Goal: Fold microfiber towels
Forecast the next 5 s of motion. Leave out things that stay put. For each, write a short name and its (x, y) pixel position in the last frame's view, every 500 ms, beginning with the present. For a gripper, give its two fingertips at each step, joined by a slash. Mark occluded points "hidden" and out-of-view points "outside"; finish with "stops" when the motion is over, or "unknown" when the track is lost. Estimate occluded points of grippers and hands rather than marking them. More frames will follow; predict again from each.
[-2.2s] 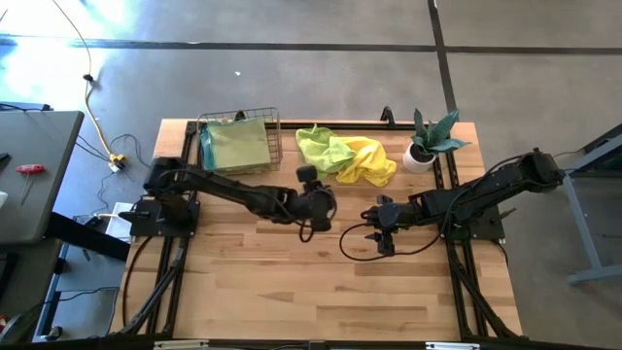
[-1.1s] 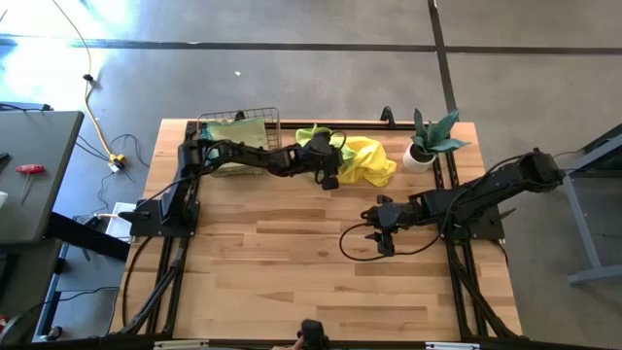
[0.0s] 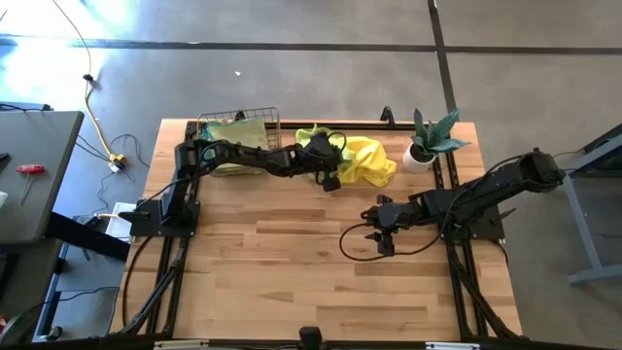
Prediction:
lime green microfiber towel: (324, 153) (328, 165) (327, 181) (324, 197) (323, 209) stops
robot's left gripper: (341, 159)/(341, 160) (346, 185)/(346, 185) (339, 201)/(339, 201) (332, 228)/(332, 228) (332, 227)/(332, 227) (328, 229)/(328, 229) (324, 228)/(324, 228) stops
robot's right gripper: (365, 237)/(366, 226) (365, 237)/(366, 226) (365, 239)/(368, 230) (365, 238)/(368, 230) (359, 232)/(363, 224) (357, 230)/(360, 222) (361, 233)/(360, 221) (358, 225)/(352, 222) (350, 235)/(346, 233) (347, 232)/(342, 230) (344, 224)/(341, 223)

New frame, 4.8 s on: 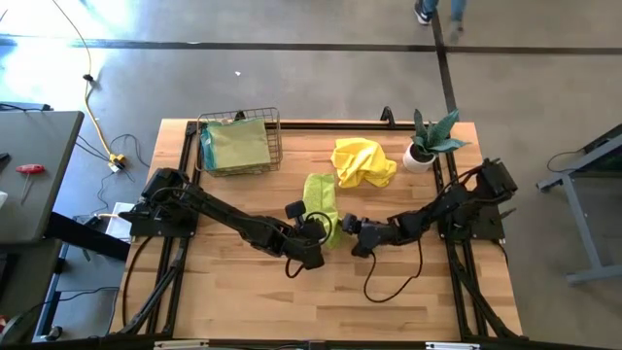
lime green microfiber towel: (323, 211) (323, 211) (327, 220) (332, 234) (334, 220) (327, 218) (332, 187) (333, 192) (330, 242) stops
robot's left gripper: (321, 228)/(321, 228) (321, 229)/(321, 229) (316, 229)/(316, 229) (310, 251)/(310, 251) (303, 220)/(303, 220) (300, 208)/(300, 208) (294, 168)/(294, 168) (295, 212)/(295, 212) (302, 269)/(302, 269) (302, 260)/(302, 260) (293, 247)/(293, 247)
robot's right gripper: (345, 225)/(340, 223) (343, 224)/(343, 224) (348, 233)/(348, 233) (356, 236)/(356, 236) (369, 209)/(369, 209) (371, 188)/(371, 188) (370, 154)/(370, 154) (374, 197)/(374, 197) (369, 254)/(369, 254) (362, 240)/(362, 240) (360, 222)/(360, 222)

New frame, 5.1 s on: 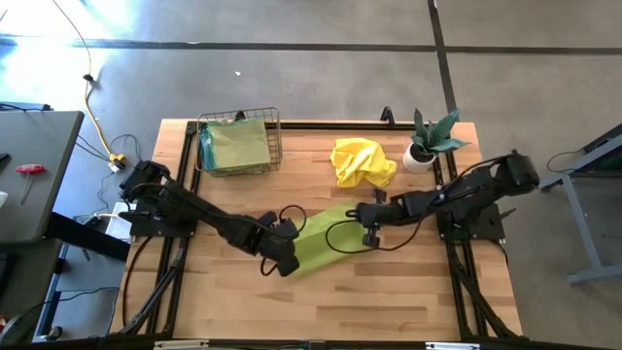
robot's left gripper: (293, 244)/(293, 244) (291, 243)/(291, 244) (288, 234)/(288, 234) (287, 227)/(288, 230) (291, 241)/(292, 245) (289, 244)/(290, 247) (290, 260)/(291, 261) stops
robot's right gripper: (359, 219)/(359, 219) (354, 212)/(354, 212) (353, 208)/(353, 208) (354, 206)/(355, 199) (368, 224)/(370, 215) (369, 228)/(372, 220) (358, 230)/(361, 223) (362, 212)/(365, 206) (359, 221)/(361, 217) (353, 227)/(359, 220) (348, 233)/(351, 229)

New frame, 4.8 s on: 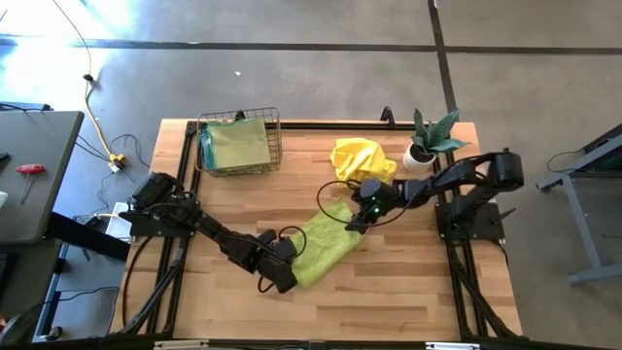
lime green microfiber towel: (324, 242) (325, 242) (338, 234) (340, 229) (334, 233) (324, 238) (317, 241) stops
robot's left gripper: (292, 259)/(292, 260) (293, 259)/(293, 260) (304, 268)/(304, 269) (305, 271)/(305, 272) (300, 280)/(300, 281) (294, 285)/(294, 286) (294, 270)/(294, 271) (295, 253)/(295, 254) (295, 252)/(295, 253) (293, 260)/(293, 261) (313, 265)/(314, 266)
robot's right gripper: (346, 230)/(351, 224) (351, 230)/(352, 229) (362, 220)/(363, 220) (364, 212)/(364, 212) (347, 230)/(347, 230) (333, 238)/(333, 238) (328, 241)/(328, 241) (322, 247)/(323, 247) (316, 254)/(320, 247) (328, 244)/(333, 235) (335, 245)/(339, 235)

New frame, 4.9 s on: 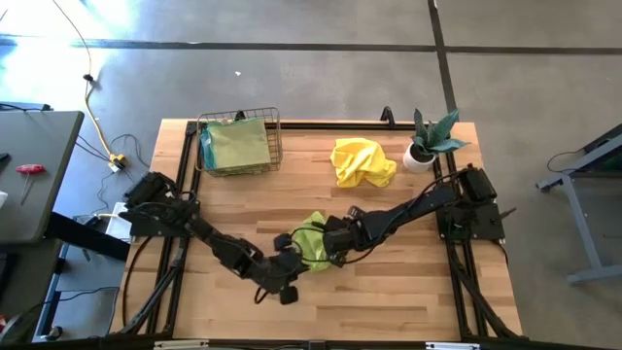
lime green microfiber towel: (315, 242) (315, 242) (315, 241) (314, 242) (311, 244) (310, 245) (312, 251) (313, 253) (316, 247) (322, 230) (325, 224)
robot's left gripper: (307, 267)/(308, 268) (322, 242)/(322, 243) (324, 234)/(324, 235) (319, 237)/(319, 238) (302, 251)/(302, 252) (300, 238)/(300, 239) (297, 249)/(297, 250) (309, 265)/(309, 266) (306, 259)/(306, 260) (316, 248)/(316, 249) (321, 233)/(321, 234)
robot's right gripper: (334, 241)/(339, 232) (336, 246)/(340, 236) (334, 243)/(339, 234) (334, 241)/(339, 232) (333, 238)/(337, 229) (331, 239)/(335, 230) (336, 236)/(339, 227) (362, 223)/(366, 213) (355, 243)/(360, 234) (352, 255)/(357, 247) (355, 241)/(360, 237)

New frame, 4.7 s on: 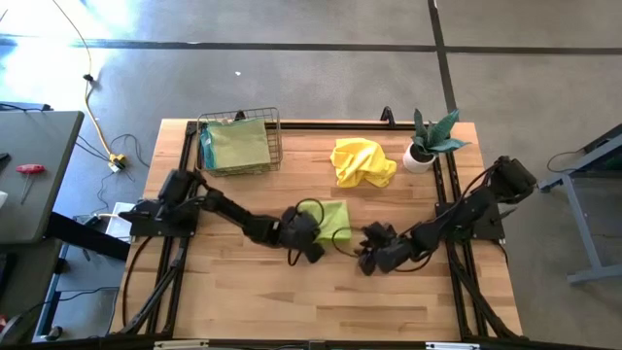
lime green microfiber towel: (325, 223) (326, 225) (327, 227) (327, 227) (327, 227) (328, 227) (328, 227) (329, 227) (320, 219) (309, 208) (285, 182)
robot's left gripper: (317, 231)/(317, 232) (324, 235)/(324, 236) (306, 224)/(308, 228) (295, 223)/(301, 231) (294, 226)/(301, 235) (297, 223)/(307, 228) (303, 225)/(312, 229) (310, 225)/(317, 228) (312, 226)/(312, 226) (306, 206)/(306, 206) (304, 154)/(304, 154)
robot's right gripper: (354, 252)/(359, 245) (353, 235)/(358, 231) (355, 224)/(360, 218) stops

